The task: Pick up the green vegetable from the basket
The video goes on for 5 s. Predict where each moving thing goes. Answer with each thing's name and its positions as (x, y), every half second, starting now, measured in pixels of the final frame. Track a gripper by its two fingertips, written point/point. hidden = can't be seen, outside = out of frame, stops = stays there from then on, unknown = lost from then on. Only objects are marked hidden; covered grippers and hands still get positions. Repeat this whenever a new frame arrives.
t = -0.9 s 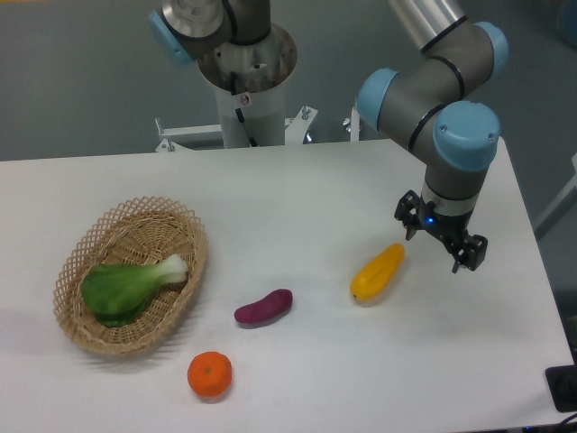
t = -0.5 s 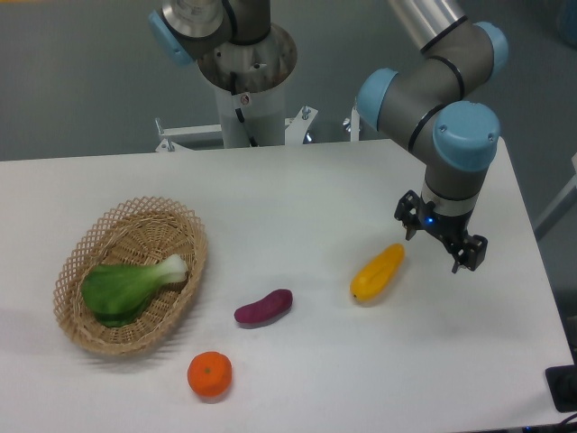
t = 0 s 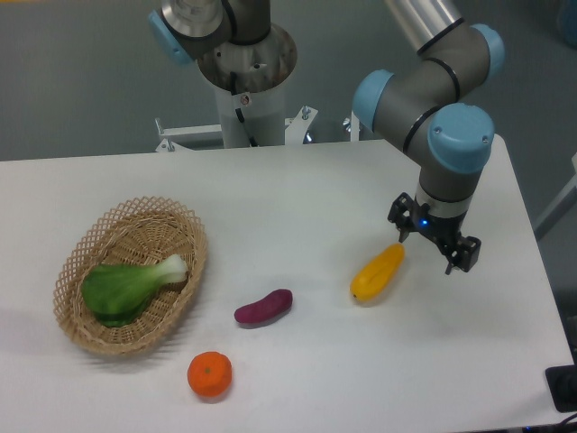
green bok choy: (129, 289) (129, 289) (129, 289) (129, 289) (129, 289) (129, 289) (129, 289) (128, 289) (128, 291) (157, 298) (219, 310)
gripper: (449, 270)/(407, 241) (391, 278)/(351, 249) (295, 299)/(258, 267) (213, 301)/(183, 265) (170, 286)/(145, 248) (160, 290)/(136, 254) (163, 288)/(139, 253) (157, 285)/(148, 271) (151, 281)/(145, 275) (174, 284)/(167, 279) (248, 292)/(240, 287)

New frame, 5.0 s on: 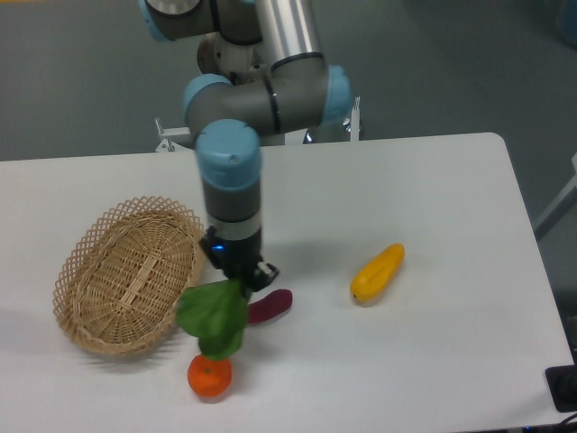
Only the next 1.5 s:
green bok choy: (219, 310) (299, 307) (378, 295) (424, 287)
gripper: (248, 292)/(240, 287) (319, 286)/(310, 282) (403, 278)/(394, 274) (452, 268)/(440, 262)

